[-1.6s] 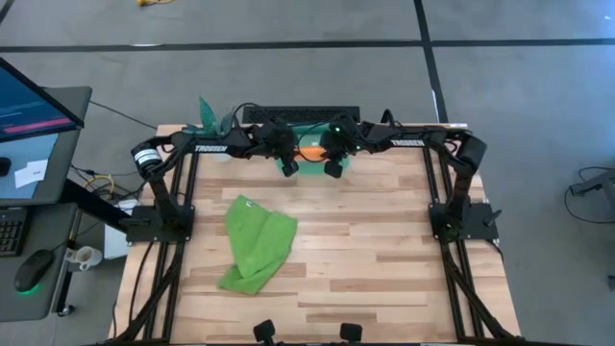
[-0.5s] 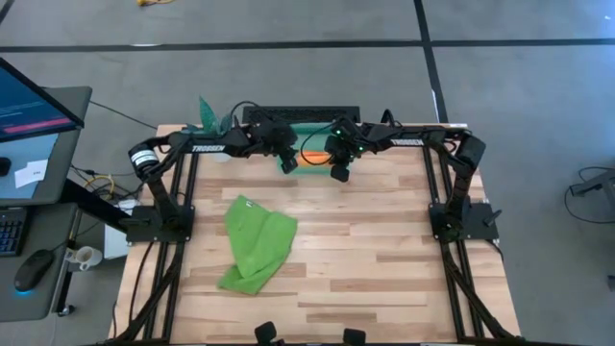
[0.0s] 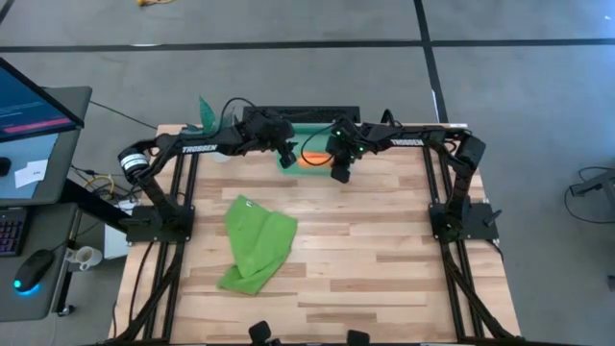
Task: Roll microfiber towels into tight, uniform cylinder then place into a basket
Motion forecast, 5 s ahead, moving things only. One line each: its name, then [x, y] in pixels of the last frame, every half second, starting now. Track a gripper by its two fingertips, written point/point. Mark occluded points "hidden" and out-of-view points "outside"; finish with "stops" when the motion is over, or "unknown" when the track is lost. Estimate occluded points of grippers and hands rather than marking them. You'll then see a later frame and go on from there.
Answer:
robot's left gripper: [293, 137]/[296, 143] [293, 137]/[296, 143] [280, 142]/[283, 149] [277, 192]/[278, 200] [260, 201]/[265, 207] [243, 188]/[250, 191] [237, 188]/[244, 191] [237, 191]/[244, 195] [237, 197]/[244, 200] [239, 200]/[245, 203] [245, 204]/[246, 204]
robot's right gripper: [330, 166]/[332, 161] [330, 166]/[334, 155] [341, 172]/[343, 161] [343, 206]/[345, 192] [341, 255]/[337, 238] [339, 256]/[334, 239] [328, 246]/[327, 230] [332, 252]/[330, 237] [332, 253]/[331, 238] [331, 249]/[329, 234] [328, 245]/[328, 230]

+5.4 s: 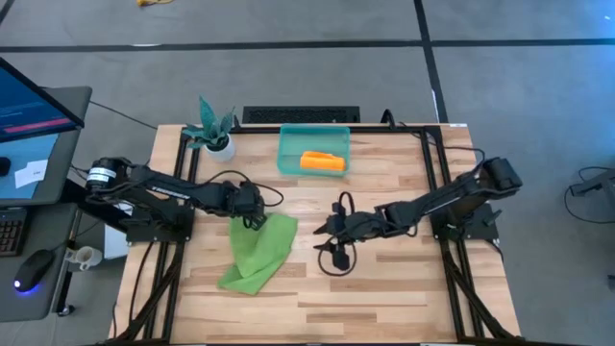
green microfiber towel: [258, 246] [259, 246] [259, 247] [259, 247] [259, 247] [262, 248] [283, 243] [310, 248] [321, 242] [320, 251] [316, 263]
robot's left gripper: [253, 205]/[253, 205] [256, 201]/[256, 201] [254, 208]/[254, 208] [254, 207]/[254, 207] [254, 206]/[254, 206] [257, 203]/[257, 203] [268, 208]/[268, 208] [273, 214]/[273, 214] [272, 214]/[272, 214] [261, 253]/[261, 253] [251, 265]/[251, 265]
robot's right gripper: [314, 247]/[314, 233] [300, 235]/[305, 224] [293, 230]/[299, 221] [291, 225]/[297, 219] [295, 219]/[296, 218] [299, 231]/[299, 231] [318, 225]/[318, 225] [341, 231]/[341, 230] [364, 227]/[364, 226] [378, 259]/[378, 259] [387, 269]/[387, 269]

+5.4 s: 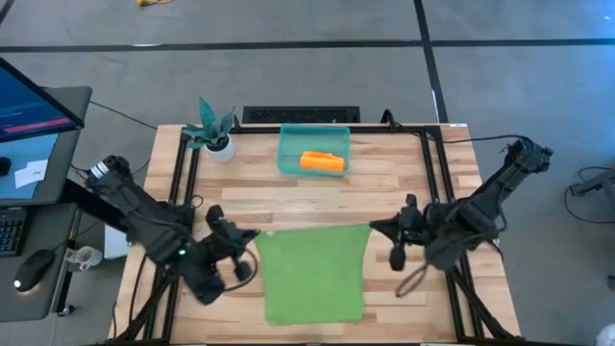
green microfiber towel: [313, 273] [313, 261] [313, 253] [313, 259] [312, 263] [312, 265] stops
robot's left gripper: [259, 230]/[259, 230] [263, 207]/[263, 207] [268, 207]/[268, 207] [269, 225]/[269, 225] [266, 240]/[266, 240] [265, 255]/[265, 255] [266, 258]/[266, 258] [270, 273]/[270, 273] [267, 281]/[267, 281] [268, 282]/[269, 283] [270, 276]/[271, 280]
robot's right gripper: [370, 225]/[371, 225] [365, 213]/[365, 213] [363, 215]/[363, 214] [352, 233]/[352, 233] [353, 248]/[353, 247] [356, 256]/[356, 255] [361, 270]/[361, 270] [363, 270]/[363, 270] [363, 273]/[363, 273] [364, 276]/[364, 276] [364, 282]/[364, 281]

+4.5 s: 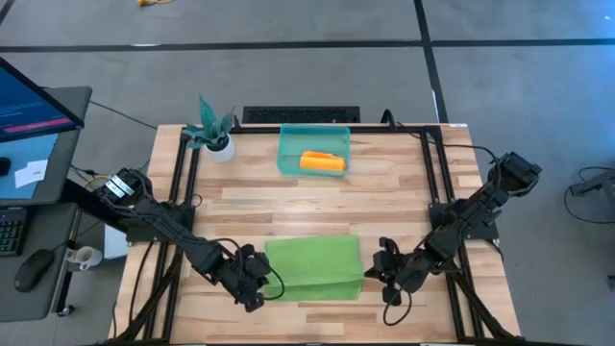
robot's left gripper: [268, 282]/[269, 283] [270, 276]/[271, 280] [283, 263]/[285, 266] [282, 272]/[282, 276] [289, 292]/[289, 296] [285, 290]/[285, 295] [285, 296]/[285, 301] [283, 287]/[283, 299] [284, 290]/[283, 301] [284, 292]/[283, 299] [283, 291]/[283, 291]
robot's right gripper: [364, 276]/[364, 276] [364, 282]/[364, 281] stops

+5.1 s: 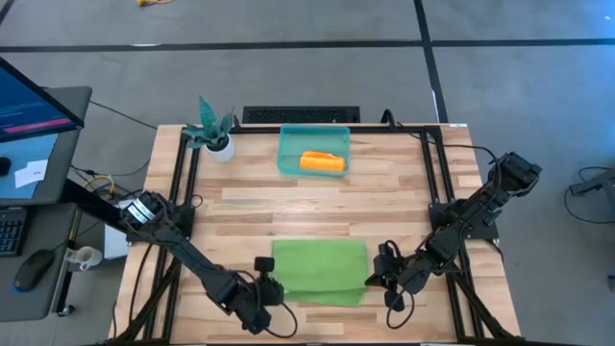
green microfiber towel: [319, 272] [318, 272] [318, 272] [318, 272] [318, 272] [318, 272] [318, 272] [316, 271] [311, 261] [307, 251] [305, 247]
robot's left gripper: [283, 288]/[283, 289] [277, 282]/[277, 282] [277, 285]/[277, 285] [277, 286]/[277, 291] [284, 284]/[284, 292] [292, 263]/[293, 268] [292, 253]/[292, 254] [287, 253]/[287, 253] [286, 217]/[286, 217] [302, 235]/[302, 235] [290, 248]/[290, 248]
robot's right gripper: [365, 285]/[365, 284] [364, 291]/[364, 290] [363, 297]/[363, 296] [363, 299]/[363, 296] [360, 300]/[358, 290] [349, 268]/[348, 262] [350, 244]/[349, 237] [351, 249]/[349, 241] [347, 243]/[346, 236] [347, 243]/[347, 236] [341, 247]/[342, 240]

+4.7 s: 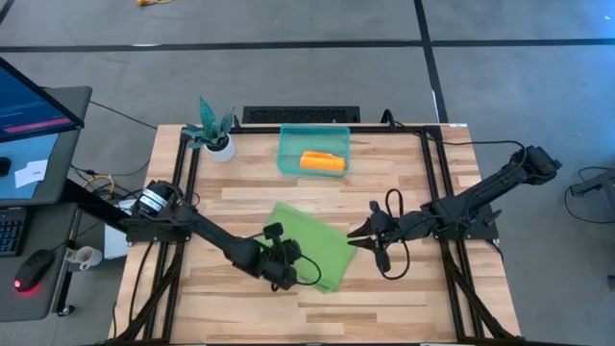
green microfiber towel: [305, 247] [305, 247] [305, 247] [309, 249] [315, 250] [321, 252] [321, 247] [320, 241] [319, 235] stops
robot's left gripper: [298, 247]/[298, 247] [282, 247]/[282, 247] [277, 247]/[277, 247] [277, 245]/[277, 245] [274, 232]/[274, 232] [276, 241]/[276, 241] [289, 243]/[289, 243] [292, 238]/[292, 238] [297, 213]/[297, 213] [312, 251]/[312, 251] [304, 271]/[304, 271]
robot's right gripper: [347, 243]/[347, 236] [334, 253]/[334, 246] [327, 246]/[328, 240] [331, 240]/[331, 239] [345, 231]/[345, 231] [346, 252]/[346, 252] [346, 256]/[347, 255] [356, 260]/[356, 259] stops

